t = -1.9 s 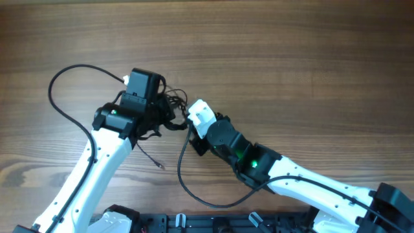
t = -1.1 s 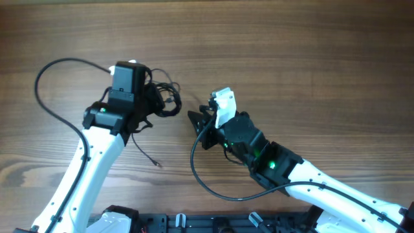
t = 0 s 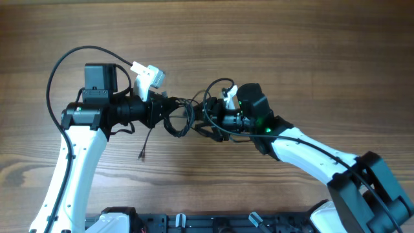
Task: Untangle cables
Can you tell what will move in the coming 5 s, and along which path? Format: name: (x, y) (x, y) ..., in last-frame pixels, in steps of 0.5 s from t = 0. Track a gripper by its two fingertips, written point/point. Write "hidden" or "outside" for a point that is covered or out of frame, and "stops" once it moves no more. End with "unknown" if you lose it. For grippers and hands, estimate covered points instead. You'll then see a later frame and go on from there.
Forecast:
tangled black cables: (179, 117) (172, 106) (178, 111) (179, 116) (180, 116) (182, 116) (184, 118) (183, 119) (179, 116) (177, 113) (179, 111)
robot's left gripper: (175, 104)/(176, 104) (159, 93)/(160, 93) (175, 98)/(176, 98) (176, 105)/(176, 106) (179, 107)/(180, 108) (179, 113)/(185, 115) (184, 117)/(184, 117) (160, 107)/(160, 107) (158, 109)/(158, 109) (164, 108)/(164, 108) (157, 117)/(177, 106)
robot's right gripper: (187, 114)/(195, 127) (203, 89)/(214, 107) (187, 104)/(193, 123) (190, 112)/(190, 113) (181, 104)/(181, 105) (181, 105)/(181, 105) (181, 103)/(181, 103) (193, 107)/(205, 120) (218, 87)/(232, 101) (184, 119)/(194, 120) (193, 105)/(193, 106)

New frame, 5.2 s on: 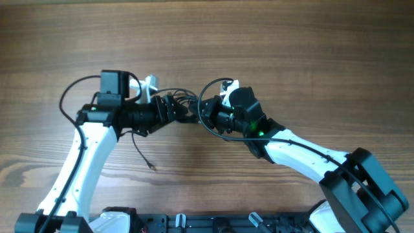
tangled black cables: (179, 109) (177, 108) (177, 111) (186, 113) (195, 115) (183, 107) (172, 99) (178, 101) (196, 107) (203, 106) (213, 104)
robot's left gripper: (172, 118)/(186, 110) (173, 108)/(174, 108) (170, 107)/(171, 107) (180, 111)/(181, 111) (191, 112)/(192, 113) (191, 113)/(192, 113) (149, 96)/(150, 95) (177, 98)/(178, 98) (191, 104)/(192, 104) (199, 107)/(199, 107) (206, 122)/(206, 122)
robot's right gripper: (190, 107)/(191, 108) (185, 111)/(191, 115) (201, 109)/(209, 107) (194, 129)/(200, 127) (202, 126)/(207, 124) (208, 123)/(209, 123) (237, 107)/(240, 108) (201, 114)/(217, 106) (212, 112)/(231, 106) (220, 99)/(239, 99) (238, 83)/(252, 91)

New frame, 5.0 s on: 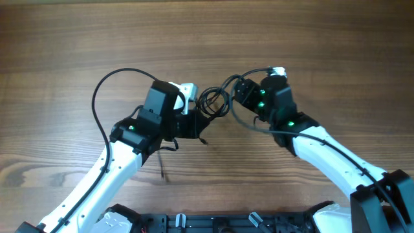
tangled black cables: (213, 104) (213, 103) (212, 102) (223, 109) (224, 109) (218, 110) (219, 112) (225, 116) (226, 115) (230, 113) (231, 111)
robot's left gripper: (206, 122)/(206, 122) (179, 103)/(179, 103) (186, 108)/(187, 108) (208, 137)/(209, 137) (192, 128)/(192, 128) (162, 109)/(163, 108) (191, 119)/(192, 119) (195, 132)/(195, 132) (183, 118)/(194, 110) (198, 128)/(206, 118) (198, 120)/(207, 106)
robot's right gripper: (238, 83)/(252, 91) (262, 94)/(276, 104) (215, 101)/(239, 95) (248, 79)/(275, 88) (278, 91)/(302, 108) (276, 100)/(297, 119) (216, 106)/(229, 100) (212, 107)/(212, 107) (218, 100)/(218, 100) stops

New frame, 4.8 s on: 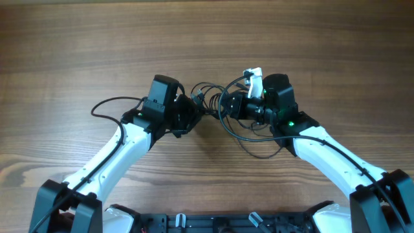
tangled black cables: (231, 113) (231, 111) (232, 112) (231, 114) (231, 115) (232, 115) (234, 116) (215, 118) (211, 116) (220, 116) (225, 124)
robot's left gripper: (201, 117)/(203, 113) (202, 117)/(208, 105) (211, 117)/(213, 114) (174, 95)/(174, 95) (130, 113)/(130, 90) (189, 120)/(203, 103) (213, 112)/(216, 108) (168, 89)/(168, 88) (137, 90)/(134, 84) (167, 96)/(174, 89) (182, 114)/(191, 106)
robot's right gripper: (219, 99)/(220, 99) (220, 101)/(221, 101) (220, 103)/(221, 103) (223, 113)/(223, 113) (228, 109)/(229, 109) (228, 108)/(228, 108) (225, 110)/(226, 110) (221, 111)/(221, 111) (226, 91)/(226, 91) (210, 100)/(227, 103) (225, 83)/(248, 88)

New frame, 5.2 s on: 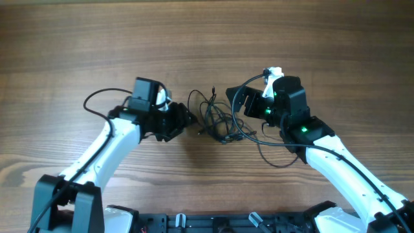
tangled black cables: (225, 124) (223, 124) (218, 124) (211, 124) (203, 124) (201, 121) (197, 111) (164, 119) (181, 117) (217, 107) (253, 97)
robot's left gripper: (184, 129)/(196, 120) (191, 130)/(198, 123) (185, 108)/(185, 108) (172, 106)/(172, 106) (172, 106)/(172, 106) (183, 99)/(183, 99) (183, 89)/(183, 89) (138, 85)/(138, 85) (184, 86)/(184, 86) (207, 92)/(207, 93) (126, 60)/(126, 60)
robot's right gripper: (228, 92)/(251, 97) (230, 102)/(254, 109) (231, 104)/(255, 111) (220, 110)/(242, 111) (216, 105)/(236, 100) (200, 112)/(213, 107) (197, 117)/(199, 117) (233, 85)/(239, 87) (189, 111)/(202, 108) (206, 106)/(206, 106) (284, 84)/(284, 84)

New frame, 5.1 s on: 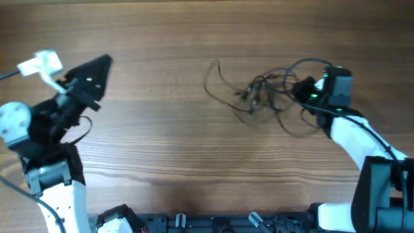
tangled black cables: (260, 95) (251, 100) (223, 110) (205, 116) (205, 116) (206, 116) (206, 115) (204, 111) (214, 105) (232, 98) (246, 93)
robot's left gripper: (104, 56)/(104, 56) (101, 64)/(102, 64) (165, 77)/(170, 73) (183, 88)/(192, 84) (191, 89)/(197, 82) (193, 83)/(198, 77) (198, 83)/(198, 83) (200, 74)/(200, 74) (132, 56)/(132, 56) (83, 64)/(83, 64) (84, 88)/(84, 87)
robot's right gripper: (297, 85)/(298, 86) (272, 74)/(272, 75) (216, 90)/(231, 88) (224, 98)/(245, 96) (225, 105)/(246, 104) (210, 114)/(233, 102) (204, 113)/(226, 98) (212, 107)/(212, 107) (246, 100)/(246, 100) (297, 99)/(298, 99) (273, 87)/(273, 87)

